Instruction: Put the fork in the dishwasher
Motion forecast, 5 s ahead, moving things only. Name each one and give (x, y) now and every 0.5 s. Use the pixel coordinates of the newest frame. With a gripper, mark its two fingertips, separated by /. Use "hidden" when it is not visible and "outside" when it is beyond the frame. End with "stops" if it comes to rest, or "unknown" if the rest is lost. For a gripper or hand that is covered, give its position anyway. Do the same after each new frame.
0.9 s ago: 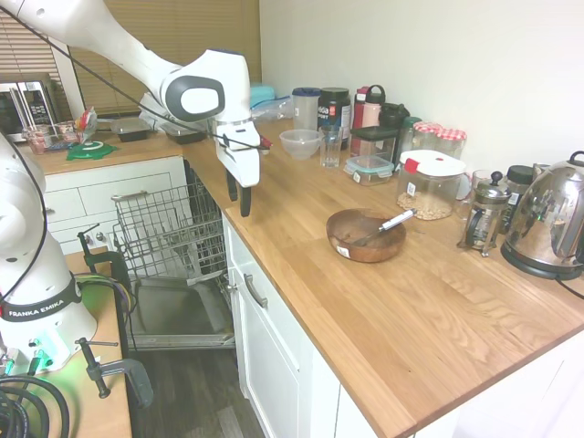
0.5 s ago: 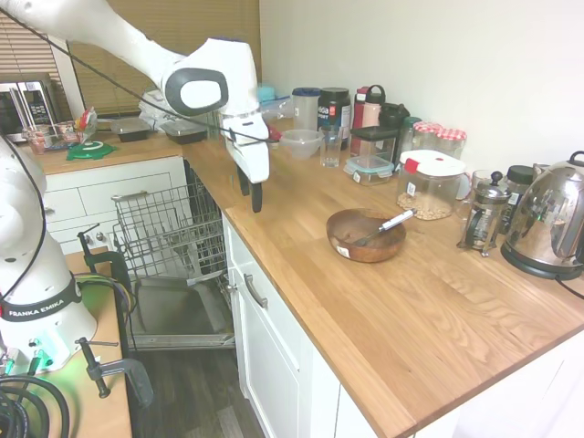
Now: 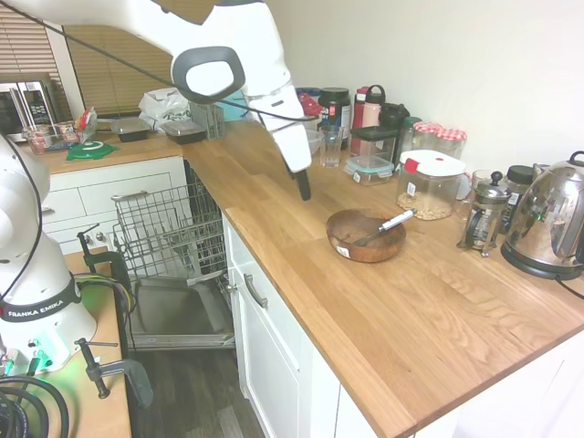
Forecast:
fork with white handle: (380, 229) (380, 229) (380, 229) (380, 229) (380, 229) (378, 230) (373, 228) (374, 223) (366, 197) (288, 165) (209, 168)
gripper: (306, 197)/(295, 177) (366, 209)/(351, 190) (391, 219)/(374, 199) (405, 216)/(388, 197) (414, 222)/(397, 202) (412, 221)/(401, 208) (407, 216)/(404, 211) (408, 205)/(408, 204) (397, 175)/(396, 174) (318, 141)/(318, 141) (221, 149)/(220, 149)

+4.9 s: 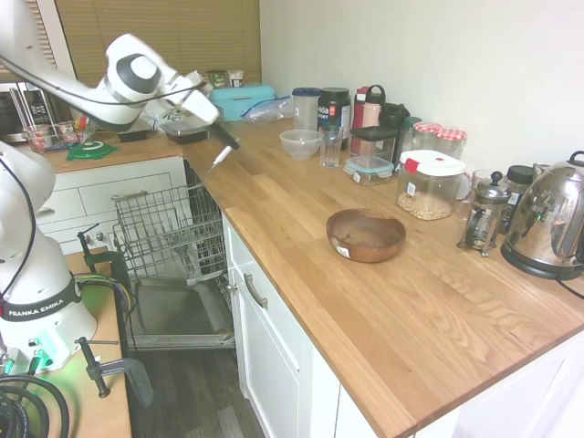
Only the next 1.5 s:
fork with white handle: (214, 165) (177, 188) (174, 209) (173, 228)
gripper: (232, 146)/(232, 146) (192, 170)/(192, 170) (182, 202)/(181, 202) (188, 207)/(188, 207)

